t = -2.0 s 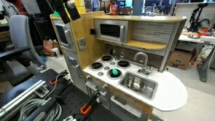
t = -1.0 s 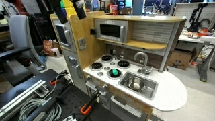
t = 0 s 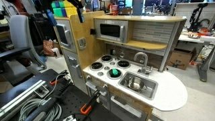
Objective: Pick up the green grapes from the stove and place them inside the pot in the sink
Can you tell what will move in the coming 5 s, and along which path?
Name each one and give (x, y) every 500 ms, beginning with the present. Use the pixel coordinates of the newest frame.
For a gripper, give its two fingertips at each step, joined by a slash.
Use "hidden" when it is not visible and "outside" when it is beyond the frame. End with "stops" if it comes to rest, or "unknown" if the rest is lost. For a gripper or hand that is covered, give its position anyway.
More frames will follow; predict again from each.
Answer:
gripper: (83, 22)/(57, 25) (92, 23)/(70, 27) (113, 40)/(94, 42) (129, 52)/(112, 52) (126, 56)/(111, 56) (124, 56)/(109, 57) (123, 56)/(109, 58) (124, 55)/(110, 57) (124, 62)/(112, 64) (124, 67)/(113, 69) (120, 67)/(110, 68)

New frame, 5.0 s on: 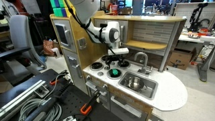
green toy grapes: (115, 72) (115, 72) (115, 72) (117, 73) (120, 75) (136, 83) (140, 82) (136, 76) (135, 77) (136, 77) (135, 81)
gripper: (120, 67)/(110, 68) (120, 70)/(110, 71) (118, 71)/(112, 71) (117, 71)/(113, 71) (119, 74)/(114, 74) (140, 83)/(134, 82) (142, 82)/(135, 81) (137, 74)/(132, 73) (139, 76)/(133, 76) (139, 76)/(134, 75) (140, 76)/(129, 74)

